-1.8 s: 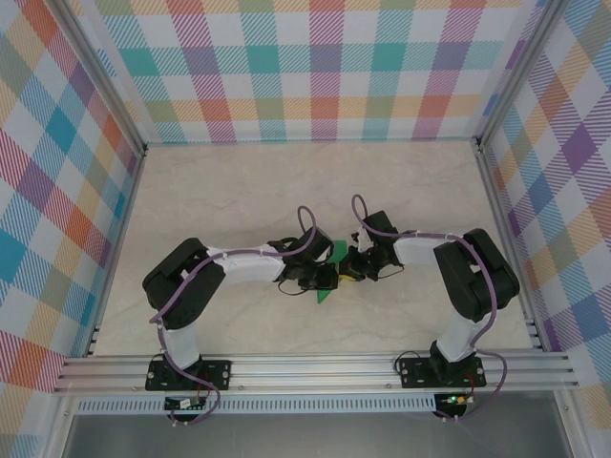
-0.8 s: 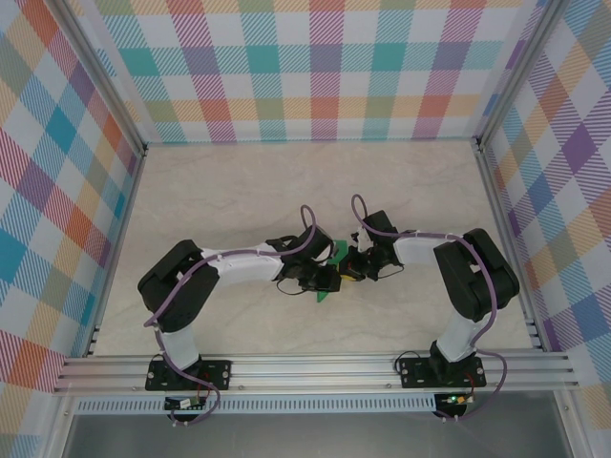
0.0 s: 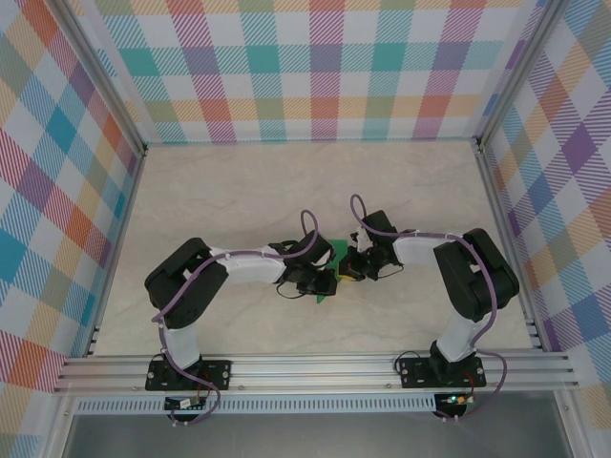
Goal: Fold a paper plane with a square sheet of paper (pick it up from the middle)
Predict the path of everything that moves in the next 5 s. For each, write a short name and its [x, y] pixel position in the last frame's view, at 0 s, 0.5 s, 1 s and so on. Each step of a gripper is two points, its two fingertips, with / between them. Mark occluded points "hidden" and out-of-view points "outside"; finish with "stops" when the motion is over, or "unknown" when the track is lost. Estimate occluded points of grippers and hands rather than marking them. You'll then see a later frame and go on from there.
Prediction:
robot's left gripper: [330, 293]/[333, 293] [330, 293]/[333, 293] [324, 298]/[328, 298] [318, 302]/[321, 302] [321, 290]/[326, 290] stops
robot's right gripper: [339, 276]/[339, 276] [340, 275]/[340, 275] [340, 275]/[340, 275] [340, 275]/[340, 275] [340, 275]/[340, 275] [339, 275]/[340, 275] [337, 274]/[337, 274] [332, 282]/[332, 282] [339, 274]/[339, 274] [345, 266]/[345, 266] [351, 259]/[352, 259]

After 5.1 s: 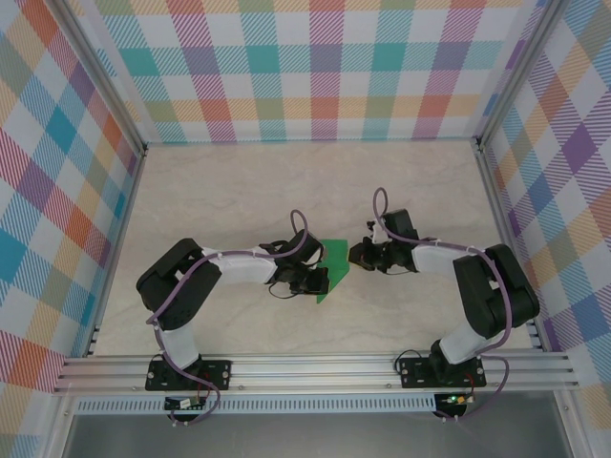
robot's left gripper: [324, 291]/[324, 291] [324, 291]/[324, 291] [324, 291]/[324, 291] [324, 291]/[325, 291] [327, 280]/[332, 279] [333, 284]/[337, 283] [325, 290]/[330, 289] [331, 289]/[337, 287] [321, 300]/[324, 300] [314, 302]/[317, 301] [326, 275]/[330, 274]
robot's right gripper: [347, 260]/[347, 260] [343, 272]/[343, 272] [350, 263]/[350, 264] [337, 267]/[338, 267] [339, 269]/[340, 270] [339, 269]/[340, 270] [340, 269]/[340, 270] [340, 270]/[340, 270] [340, 270]/[341, 270] [340, 270]/[341, 271] [342, 262]/[348, 265]

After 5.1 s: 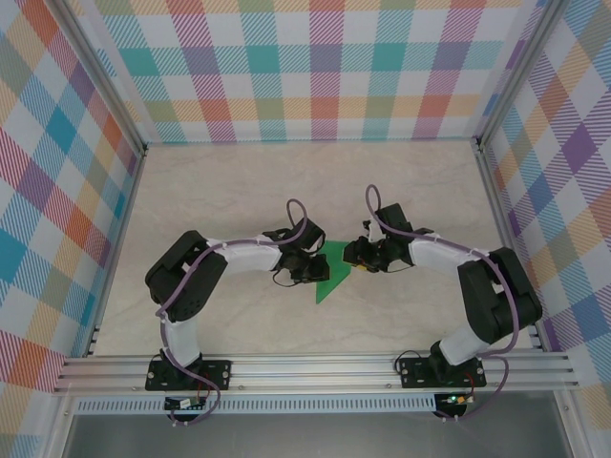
robot's left gripper: [322, 278]/[326, 278] [321, 277]/[325, 276] [321, 277]/[325, 276] [317, 275]/[328, 275] [315, 285]/[330, 289] [318, 283]/[332, 288] [319, 287]/[326, 289] [321, 286]/[322, 287] [318, 287]/[318, 287] [313, 287]/[314, 287] [314, 283]/[315, 283]
robot's right gripper: [344, 260]/[352, 264] [342, 264]/[351, 269] [341, 265]/[347, 270] [341, 266]/[343, 268] [341, 267]/[343, 269] [340, 267]/[342, 269] [340, 266]/[342, 268] [340, 267]/[343, 269] [343, 257]/[349, 261] [334, 266]/[338, 268] [323, 265]/[326, 267]

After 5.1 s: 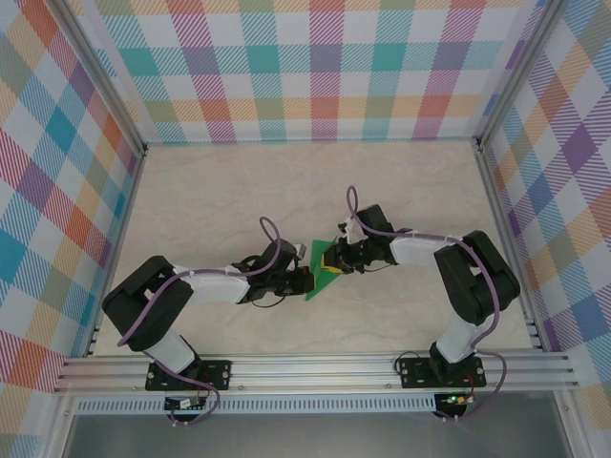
robot's right gripper: [321, 266]/[323, 267] [316, 265]/[318, 266] [316, 265]/[318, 267] [313, 264]/[315, 266] [313, 267]/[316, 269] [313, 266]/[316, 267] [312, 265]/[315, 267] [311, 265]/[314, 266] [312, 257]/[316, 259] [309, 262]/[312, 264] [309, 263]/[312, 265]

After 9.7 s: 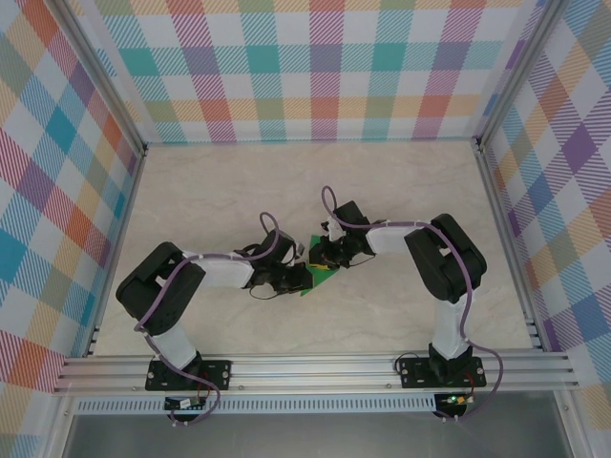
robot's right gripper: [310, 264]/[314, 265] [310, 264]/[314, 265] [310, 264]/[314, 265] [310, 263]/[314, 265] [321, 256]/[324, 258] [314, 255]/[317, 256] [318, 261]/[320, 262] [323, 253]/[326, 254] [332, 241]/[335, 244] [335, 236]/[338, 238] [344, 227]/[348, 230]

